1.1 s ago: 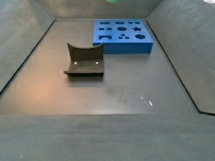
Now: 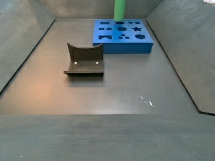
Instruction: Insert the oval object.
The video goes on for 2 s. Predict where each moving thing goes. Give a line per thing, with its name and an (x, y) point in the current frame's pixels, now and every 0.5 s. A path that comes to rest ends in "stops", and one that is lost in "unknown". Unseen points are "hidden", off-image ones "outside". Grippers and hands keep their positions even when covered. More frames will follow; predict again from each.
green oval peg: (120, 7) (121, 8) (121, 9) (122, 11) (122, 13)

